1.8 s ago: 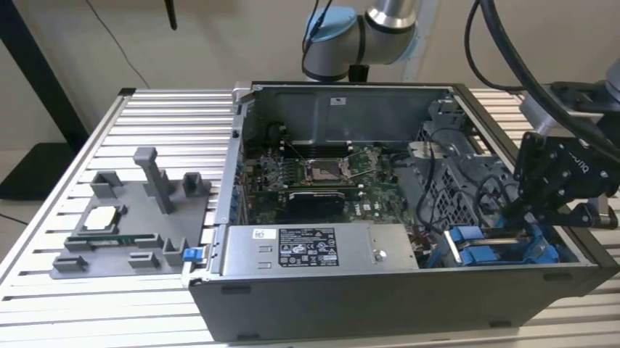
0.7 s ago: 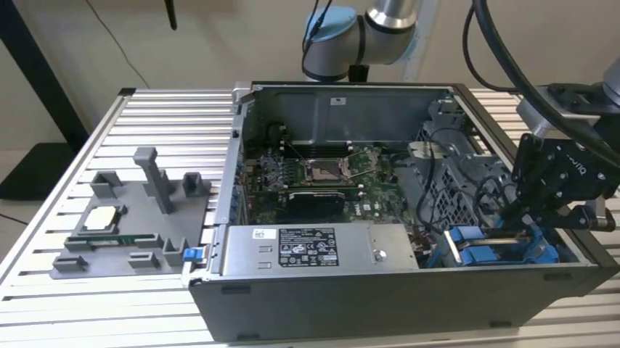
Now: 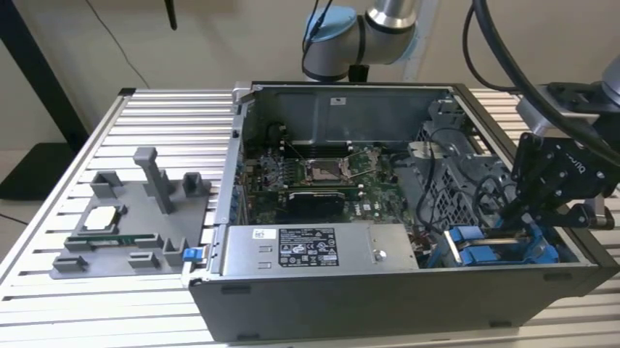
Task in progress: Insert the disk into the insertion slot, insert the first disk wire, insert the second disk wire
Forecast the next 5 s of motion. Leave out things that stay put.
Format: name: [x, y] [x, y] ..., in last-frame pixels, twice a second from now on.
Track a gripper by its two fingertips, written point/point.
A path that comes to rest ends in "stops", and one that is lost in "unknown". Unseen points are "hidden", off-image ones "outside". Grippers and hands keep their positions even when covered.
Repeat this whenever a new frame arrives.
gripper: [508, 220]/[508, 220] [509, 220]/[509, 220] [510, 221]/[510, 221] [510, 221]/[510, 221] [509, 221]/[509, 221] [509, 221]/[509, 221] [509, 221]/[509, 221] [509, 221]/[509, 221] [509, 222]/[509, 222] [508, 223]/[508, 223] [499, 191]/[532, 247]

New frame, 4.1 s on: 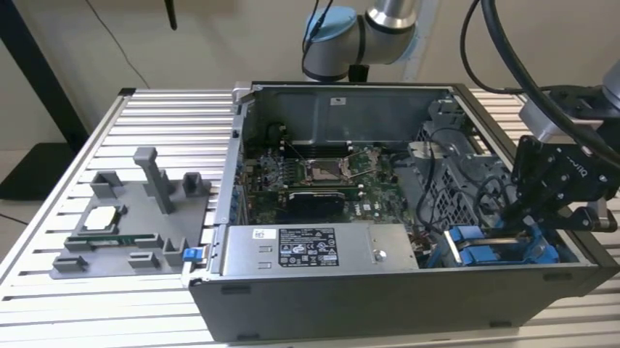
gripper: [509, 222]/[509, 222] [505, 209]/[518, 233] [500, 191]/[532, 247] [501, 190]/[533, 246] [504, 185]/[537, 241] [508, 179]/[543, 236] [512, 173]/[549, 230] [516, 168]/[554, 225] stops

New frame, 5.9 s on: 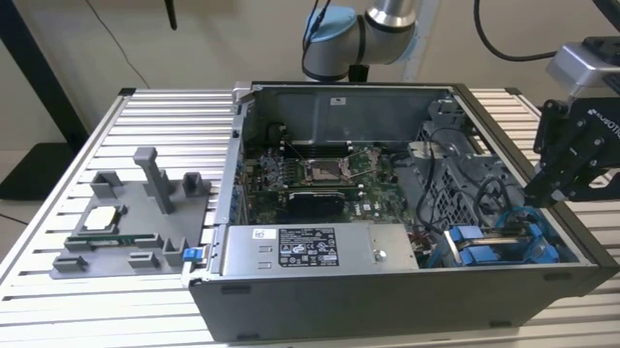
gripper: [522, 165]/[560, 223] [521, 165]/[559, 222] [523, 165]/[560, 219] [523, 166]/[559, 220] [527, 180]/[548, 211] [533, 198]/[533, 198] [533, 198]/[533, 198] [535, 195]/[535, 195] [537, 188]/[537, 188] [524, 188]/[524, 188] [512, 188]/[512, 188]

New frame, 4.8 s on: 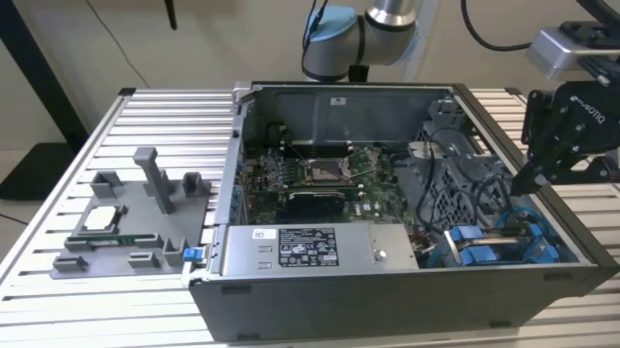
gripper: [517, 188]/[517, 188] [504, 189]/[504, 189] [499, 192]/[499, 192] [500, 196]/[500, 196] [500, 196]/[500, 196] [499, 198]/[499, 198] [498, 199]/[498, 199] [497, 200]/[497, 200] [497, 201]/[497, 201] [496, 203]/[496, 203] [499, 209]/[499, 209]

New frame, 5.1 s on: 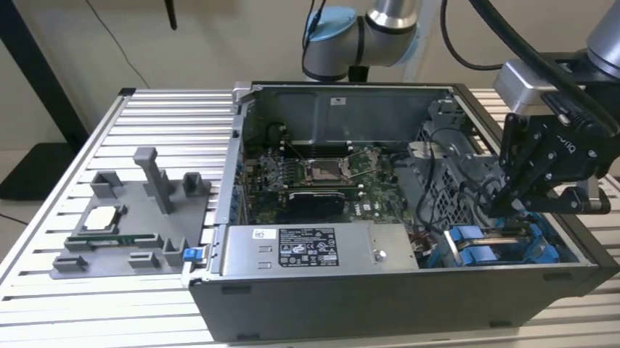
gripper: [500, 210]/[500, 210] [502, 215]/[502, 215] [502, 218]/[502, 218] [501, 220]/[501, 220] [499, 221]/[499, 221] [498, 224]/[498, 224] [496, 225]/[496, 225] [496, 223]/[496, 223] [497, 217]/[497, 217] stops

